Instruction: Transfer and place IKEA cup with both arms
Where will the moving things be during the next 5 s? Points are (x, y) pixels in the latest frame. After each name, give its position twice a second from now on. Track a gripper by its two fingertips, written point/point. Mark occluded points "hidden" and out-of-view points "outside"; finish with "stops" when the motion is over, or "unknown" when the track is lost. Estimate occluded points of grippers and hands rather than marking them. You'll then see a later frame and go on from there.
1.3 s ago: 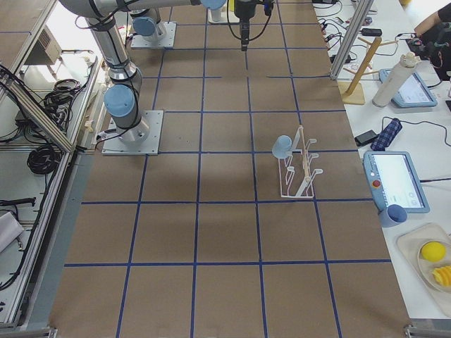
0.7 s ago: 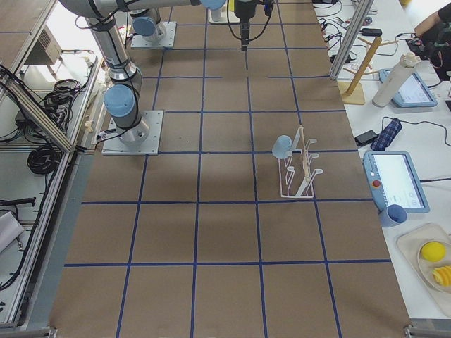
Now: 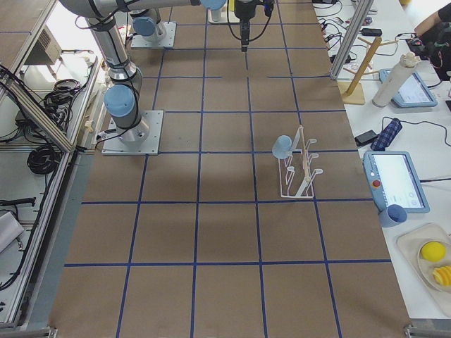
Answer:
light blue cup: (283, 146) (283, 146) (283, 146) (283, 146) (283, 146) (283, 146) (283, 146) (283, 146) (282, 146) (280, 144) (271, 128)
robot's right gripper: (244, 37)/(244, 51) (246, 39)/(246, 53) (257, 53)/(256, 69) (266, 76)/(266, 93) (275, 99)/(278, 116) (278, 121)/(288, 137) (278, 129)/(293, 144) (278, 135)/(292, 150) (278, 137)/(291, 151) (279, 138)/(289, 149) (275, 125)/(285, 136)

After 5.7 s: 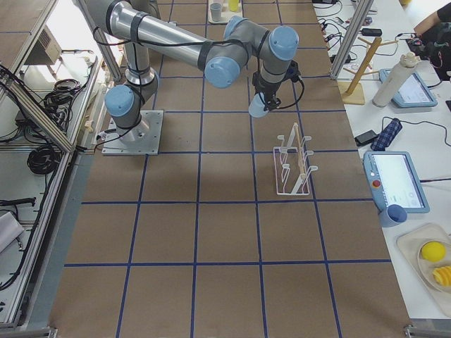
robot's right gripper: (258, 96)/(266, 109) (247, 73)/(249, 89) (243, 44)/(241, 60) (245, 20)/(240, 35) outside/(240, 15) outside outside outside stops

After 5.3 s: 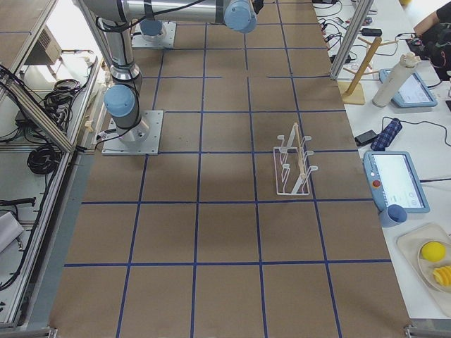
robot's right gripper: outside outside outside/(234, 17) (231, 15)/(230, 39) (230, 39)/(231, 61) (236, 54)/(237, 72) (248, 52)/(248, 65) (252, 43)/(252, 55) (252, 40)/(253, 52) (251, 37)/(253, 50) (250, 36)/(253, 50)

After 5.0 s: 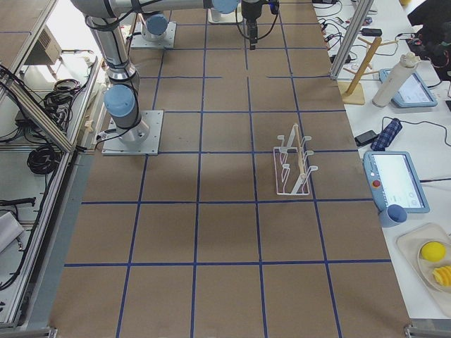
robot's left gripper: outside outside outside outside (238, 5)/(238, 6) (237, 10)/(237, 10) (236, 12)/(236, 12) (236, 8)/(237, 12) outside/(238, 3) outside outside

